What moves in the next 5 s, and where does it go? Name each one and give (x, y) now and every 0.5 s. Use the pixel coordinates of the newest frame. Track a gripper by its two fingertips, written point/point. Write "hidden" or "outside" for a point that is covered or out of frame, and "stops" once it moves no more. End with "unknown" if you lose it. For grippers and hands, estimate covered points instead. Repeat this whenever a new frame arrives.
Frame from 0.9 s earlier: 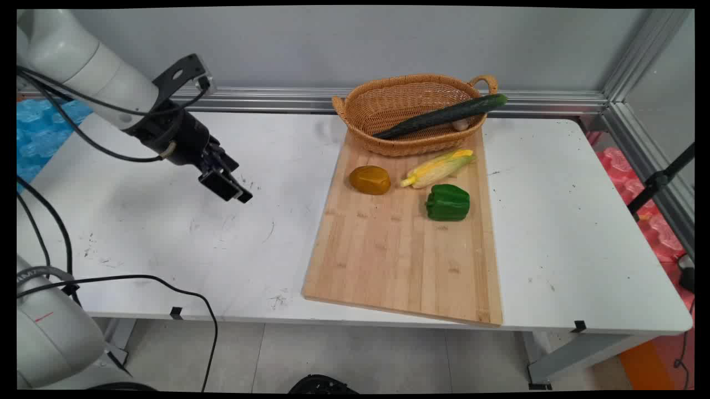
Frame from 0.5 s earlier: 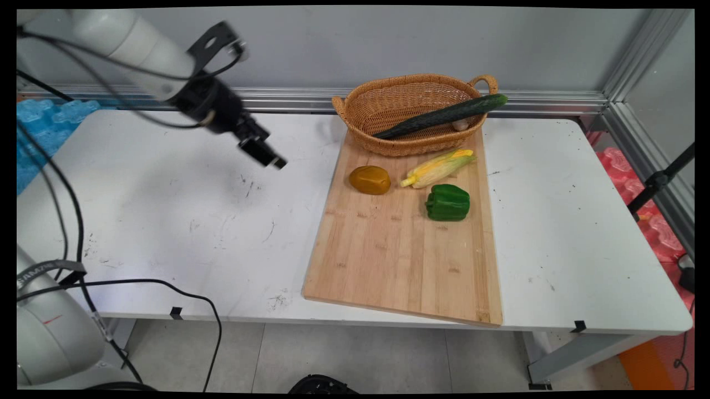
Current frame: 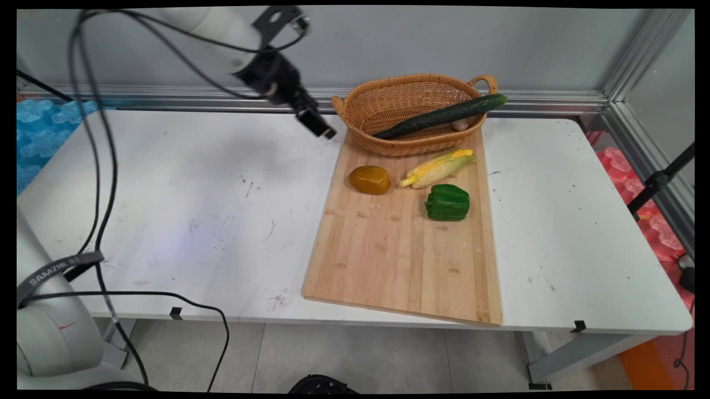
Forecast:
dark green cucumber: (442, 115) (442, 115) (442, 115) (440, 113) (439, 109) (437, 106) (440, 85) (444, 69) (437, 78) (420, 126) (408, 182)
black robot gripper: (331, 135)/(316, 107) (372, 119)/(360, 95) (409, 119)/(398, 98) (424, 121)/(413, 100) (430, 122)/(421, 101) (437, 124)/(428, 102) (440, 106)/(431, 83) (443, 93)/(435, 68) (436, 103)/(427, 76) (418, 153)/(410, 123) (407, 212)/(401, 177)

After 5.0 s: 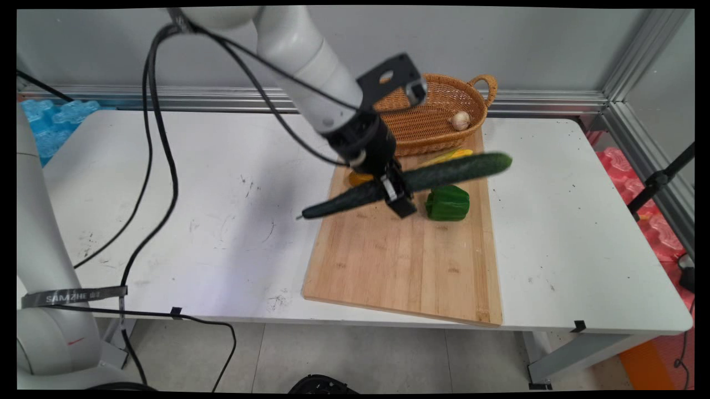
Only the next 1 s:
dark green cucumber: (408, 182) (409, 217) (409, 240)
black robot gripper: (407, 212)/(401, 177) (410, 246)/(403, 212) (411, 267)/(405, 234)

